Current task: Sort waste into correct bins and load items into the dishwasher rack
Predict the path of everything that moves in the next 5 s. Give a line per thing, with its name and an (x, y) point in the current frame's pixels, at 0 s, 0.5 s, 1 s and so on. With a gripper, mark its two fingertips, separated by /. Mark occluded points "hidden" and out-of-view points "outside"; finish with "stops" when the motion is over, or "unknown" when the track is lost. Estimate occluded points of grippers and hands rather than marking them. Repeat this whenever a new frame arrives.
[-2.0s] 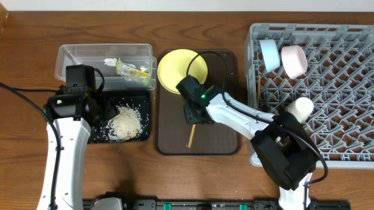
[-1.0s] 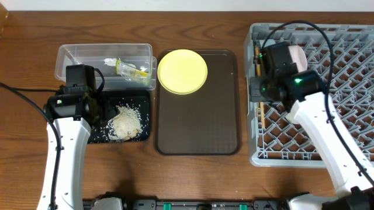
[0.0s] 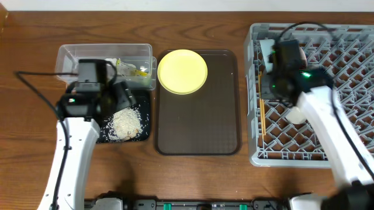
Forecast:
yellow plate: (182, 72) (182, 72) (182, 72) (186, 77) (200, 89) (207, 96) (207, 96) (207, 96) (204, 100) (248, 89) (294, 79)
robot's left gripper: (107, 103)/(130, 94) (163, 79)/(185, 82) (179, 73)/(198, 77) (178, 87)/(195, 91) (202, 108)/(215, 113) (170, 86)/(187, 89) (124, 92)/(141, 86) stops
robot's right gripper: (268, 88)/(276, 88) (289, 85)/(308, 89) (286, 86)/(305, 89) (285, 89)/(304, 92) (285, 84)/(304, 88) (252, 75)/(270, 71) (216, 81)/(228, 75) (219, 89)/(229, 84) (227, 93)/(227, 93) (261, 73)/(261, 73) (336, 77)/(336, 77)

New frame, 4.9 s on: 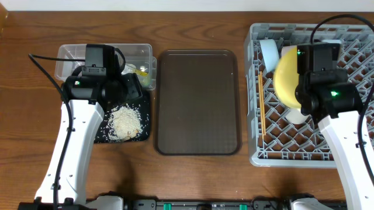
yellow plate: (293, 78) (292, 85) (286, 92) stops
robot's left gripper: (124, 94)/(141, 88) (124, 94)/(141, 88) (124, 92)/(142, 88) (115, 109)/(139, 106) (95, 132)/(128, 131) stops
robot's right gripper: (331, 76)/(331, 76) (321, 85)/(321, 85) (288, 80)/(316, 87) (285, 99)/(315, 107) (293, 127)/(327, 133) (288, 147)/(321, 153) (285, 129)/(318, 131) (276, 119)/(309, 117) (272, 121)/(304, 119) stops

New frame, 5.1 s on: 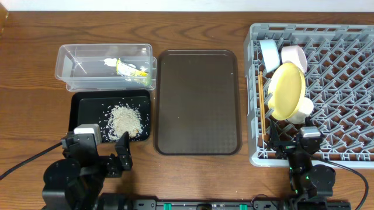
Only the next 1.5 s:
robot's left gripper: (94, 135)/(127, 134) (98, 130)/(129, 129) (107, 120)/(135, 119) (107, 120)/(135, 119)

